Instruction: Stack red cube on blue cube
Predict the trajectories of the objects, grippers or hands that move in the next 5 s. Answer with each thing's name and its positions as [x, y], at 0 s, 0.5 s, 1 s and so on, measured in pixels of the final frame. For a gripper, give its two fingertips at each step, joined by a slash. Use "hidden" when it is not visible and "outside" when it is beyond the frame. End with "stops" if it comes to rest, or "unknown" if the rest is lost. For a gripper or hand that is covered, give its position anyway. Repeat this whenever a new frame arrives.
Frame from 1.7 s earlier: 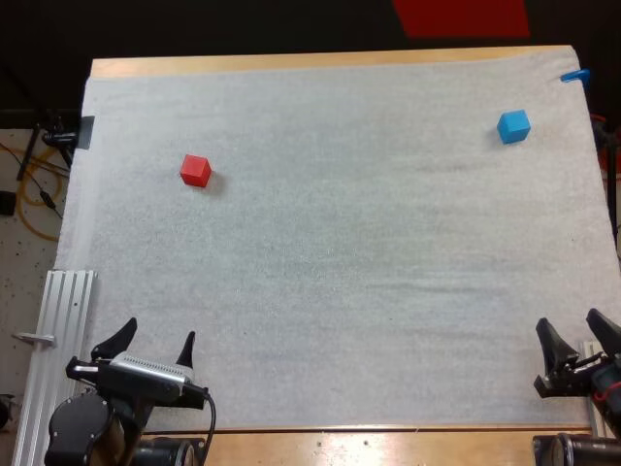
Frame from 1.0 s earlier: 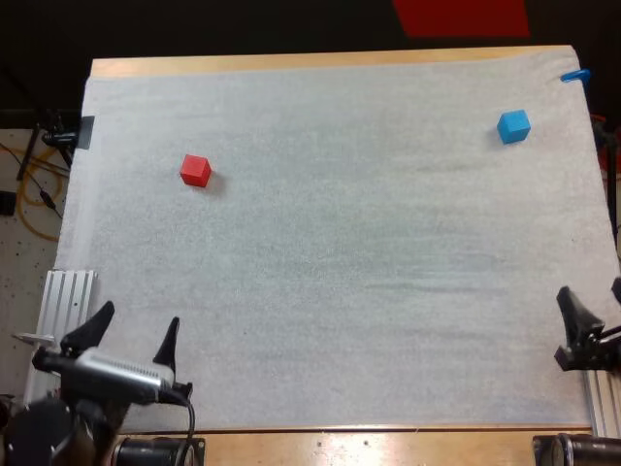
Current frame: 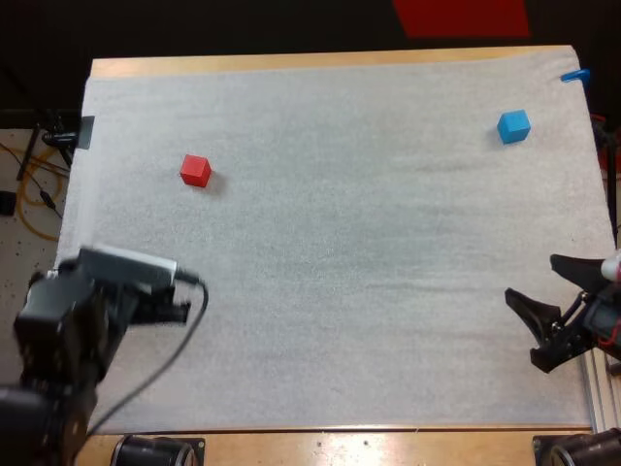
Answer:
red cube: [196, 171] [196, 171] [196, 171] [197, 171] [197, 172] [198, 172] [232, 184] [267, 197] [297, 218] [316, 236] [320, 239]
robot's left gripper: [106, 255]/[166, 259] [89, 190]/[90, 190] [111, 148]/[111, 148] [165, 140]/[165, 140] [173, 143]/[173, 143] [185, 160]/[185, 160] [206, 163]/[206, 163] [263, 175]/[263, 175] [298, 204]/[298, 204] [322, 220]/[322, 220] [291, 170]/[291, 170]
robot's right gripper: [538, 292]/[519, 261] [533, 287]/[516, 257] [533, 286]/[516, 256] [533, 286]/[516, 256] [535, 285]/[517, 255] [536, 284]/[518, 254] [536, 275]/[519, 246] stops

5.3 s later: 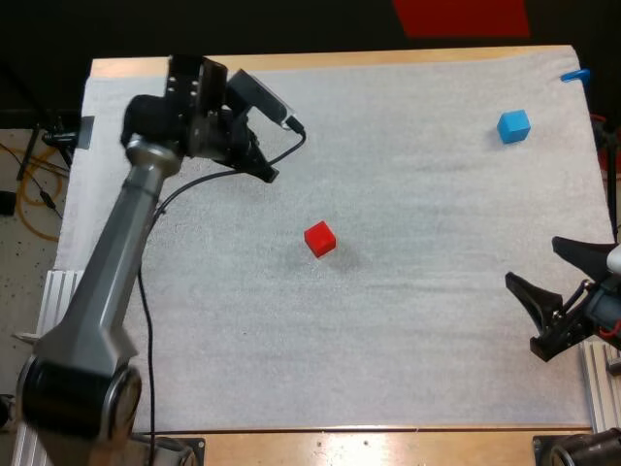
red cube: [320, 239] [320, 239] [320, 239] [320, 239] [320, 239] [320, 239] [320, 239] [320, 239] [320, 239] [318, 236] [367, 171]
robot's left gripper: [258, 139]/[258, 139] [229, 175]/[229, 175] [193, 241]/[193, 241] [187, 316]/[187, 316] [167, 303]/[205, 324] stops
robot's right gripper: [537, 274]/[520, 245] [537, 274]/[520, 245] [537, 274]/[520, 245] [535, 271]/[518, 241] [511, 246]/[490, 214] [391, 227]/[357, 204] [342, 227]/[307, 205] [334, 243]/[301, 221] [335, 246]/[303, 225] [330, 241]/[309, 227] [381, 179]/[360, 159]

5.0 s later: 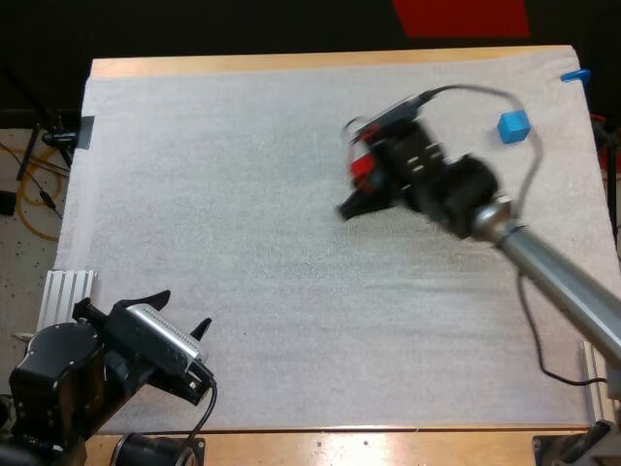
red cube: [367, 171] [502, 109] [531, 90] [522, 106] [520, 110] stops
robot's left gripper: [166, 301]/[206, 322] [167, 298]/[207, 319] [174, 295]/[213, 316] [174, 295]/[213, 315] [175, 296]/[214, 316] [176, 296]/[214, 316] [176, 293]/[215, 313] [183, 198]/[225, 216] [123, 140]/[167, 146] [104, 139]/[150, 145] [109, 197]/[157, 206]
robot's right gripper: [381, 179]/[360, 159] [508, 123]/[496, 95] [547, 99]/[539, 72] [530, 118]/[523, 93] [528, 118]/[521, 93] [527, 121]/[520, 93] [533, 115]/[522, 72] [568, 42]/outside [581, 71]/[569, 19] outside outside

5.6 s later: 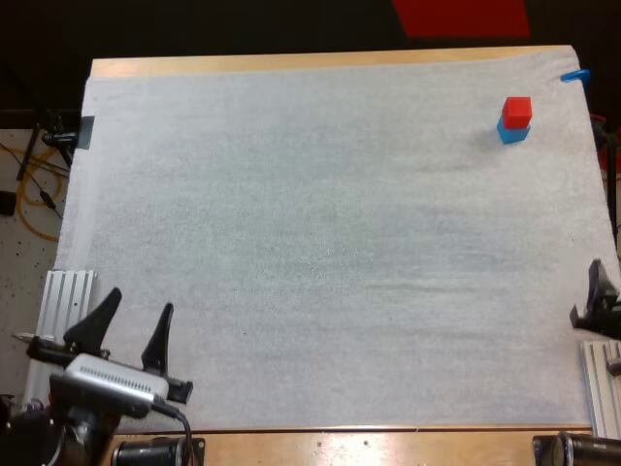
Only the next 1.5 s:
robot's left gripper: [120, 299]/[168, 311] [127, 337]/[174, 349] [141, 339]/[184, 350] [158, 326]/[197, 335]
robot's right gripper: outside [615, 327]/[618, 296] [591, 338]/[588, 306] [583, 340]/[579, 307]

